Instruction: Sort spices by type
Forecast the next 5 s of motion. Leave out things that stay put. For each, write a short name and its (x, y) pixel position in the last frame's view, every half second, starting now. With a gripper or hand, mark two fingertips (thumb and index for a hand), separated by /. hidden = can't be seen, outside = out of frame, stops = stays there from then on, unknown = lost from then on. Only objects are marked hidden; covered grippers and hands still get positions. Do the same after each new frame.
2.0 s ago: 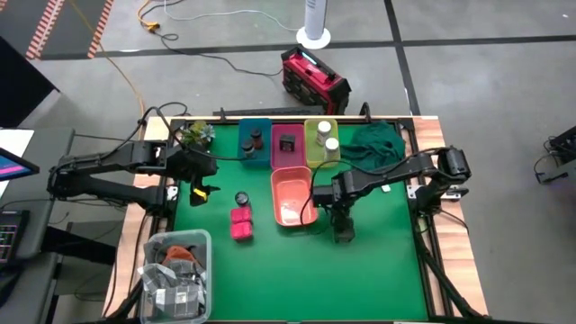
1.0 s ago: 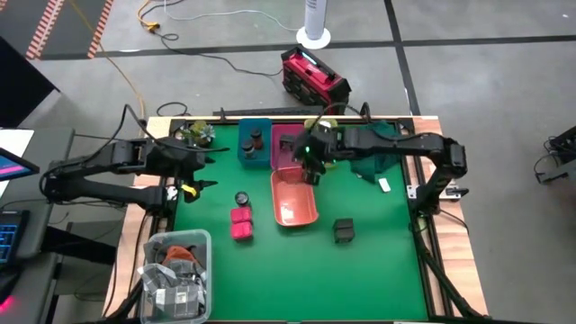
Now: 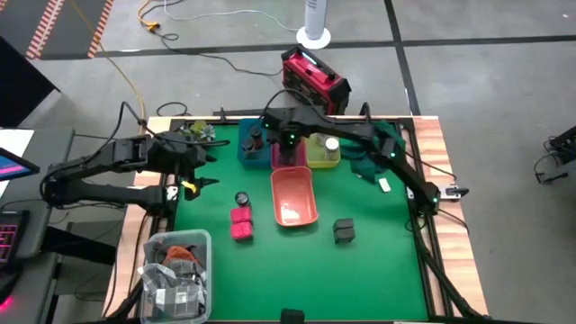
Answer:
black spice box: (344, 226) (344, 226) (344, 226) (344, 226) (345, 225) (349, 223) (352, 221) (351, 222) (350, 223) (346, 216) (328, 190)
robot's right gripper: (285, 151)/(287, 142) (285, 152)/(288, 140) (291, 153)/(295, 139) (313, 217)/(315, 201) (329, 225)/(332, 210) (340, 217)/(343, 203) (339, 214)/(343, 199) (342, 221)/(345, 205) (350, 226)/(353, 210) (349, 216)/(351, 207) (324, 185)/(327, 175)

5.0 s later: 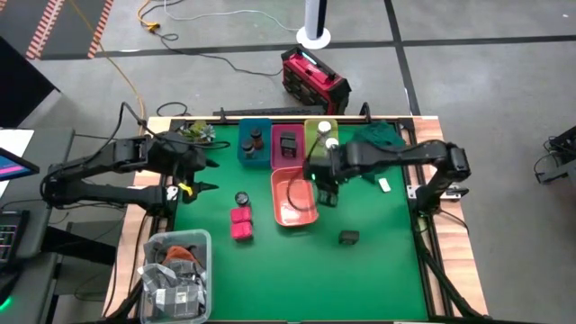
black spice box: (328, 190) (310, 162) (292, 133) (291, 134) (291, 135) (291, 135) (292, 134) (292, 135) hidden (292, 136) (292, 136)
human hand: outside outside outside outside (314, 322)/(311, 309) (319, 322)/(314, 303) (324, 319)/(317, 294) (326, 320)/(319, 292) outside outside outside
robot's right gripper: (324, 185)/(327, 175) (299, 154)/(302, 144) (288, 125)/(291, 116) (290, 127)/(291, 118) (285, 134)/(287, 126) (286, 133)/(287, 124) (289, 133)/(290, 125) (289, 133)/(292, 122) (293, 162)/(294, 149) (298, 199)/(298, 184) (319, 221)/(322, 205)

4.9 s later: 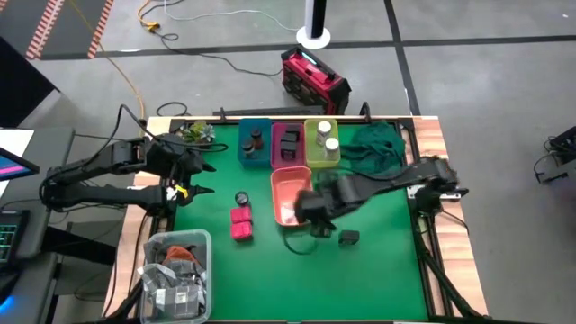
black spice box: (349, 238) hidden hidden hidden (336, 216) (314, 183) (295, 163) (290, 159) (288, 157) stops
robot's left gripper: (216, 172)/(214, 191) (215, 173)/(213, 191) (214, 173)/(212, 192) (214, 173)/(212, 191) (211, 171)/(210, 190) (211, 169)/(210, 188) (211, 169)/(211, 187) (211, 168)/(211, 187) (210, 169)/(211, 187) (218, 181)/(215, 199) (234, 192)/(230, 210)
robot's right gripper: (313, 214)/(316, 198) (338, 241)/(342, 225) (346, 241)/(349, 226) (346, 236)/(348, 225) (337, 210)/(339, 199) (300, 165)/(302, 154) (283, 157)/(284, 147) (282, 153)/(283, 144) (284, 158)/(285, 146) (281, 155)/(283, 141) (301, 177)/(305, 163)

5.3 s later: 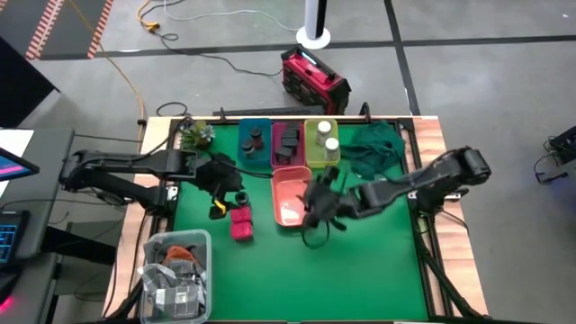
black-lidded spice jar: (242, 201) (242, 201) (242, 201) (242, 201) (242, 201) (242, 200) (243, 199) (249, 182) (258, 155) stops
robot's left gripper: (244, 190)/(241, 208) (247, 188)/(246, 205) (246, 186)/(245, 204) (245, 189)/(244, 207) (241, 188)/(240, 207) (246, 191)/(244, 208) (246, 191)/(245, 202) (255, 175)/(254, 188) (257, 139)/(260, 151) (261, 144)/(264, 155) (259, 137)/(263, 153)
robot's right gripper: (297, 195)/(303, 180) (282, 212)/(289, 198) stops

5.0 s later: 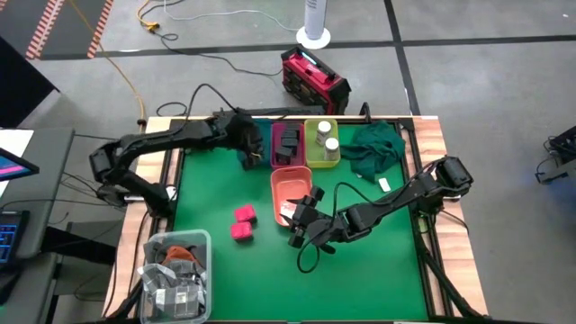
red spice box: (245, 214) (245, 214) (245, 214) (245, 214) (245, 213) (257, 202) (279, 186) (290, 185) (292, 188) stops
robot's left gripper: (259, 137)/(263, 153) (250, 180)/(248, 197) (251, 198)/(253, 217) (252, 201)/(254, 221) (251, 204)/(252, 218) (261, 194)/(260, 207) (284, 172)/(283, 185) (296, 178)/(295, 190) (296, 183)/(295, 198) (287, 185)/(282, 205) (248, 218)/(245, 239)
robot's right gripper: (280, 215)/(287, 200) (282, 215)/(288, 200) (289, 219)/(296, 204) (291, 218)/(298, 203) (292, 218)/(299, 203) (310, 214)/(318, 201) (314, 213)/(323, 199) (323, 212)/(333, 199) stops

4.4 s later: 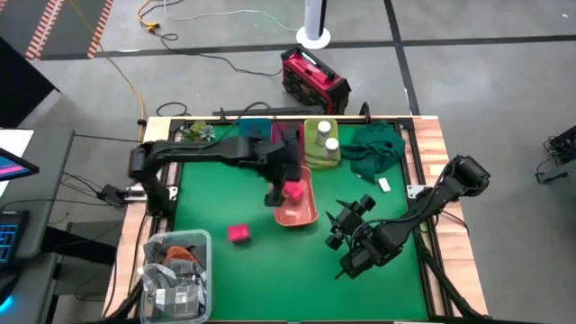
red spice box: (239, 233) (239, 233) (239, 233) (239, 233) (246, 229) (264, 218) (283, 202) (291, 208) (300, 210) stops
robot's left gripper: (294, 177)/(291, 197) (253, 219)/(249, 240) (241, 217)/(241, 237) (239, 222)/(239, 242) (243, 224)/(242, 236) (265, 209)/(262, 223) (284, 198)/(282, 211) (285, 199)/(282, 214) (290, 191)/(286, 209) (258, 179)/(259, 195) (246, 170)/(247, 182)
robot's right gripper: (326, 211)/(337, 199) (324, 213)/(335, 200) (320, 212)/(331, 200) (320, 212)/(330, 200) (320, 212)/(330, 199) (320, 212)/(330, 199) (319, 211)/(329, 198) (319, 211)/(330, 198) (328, 207)/(339, 194) (319, 189)/(325, 179) (336, 167)/(340, 159)

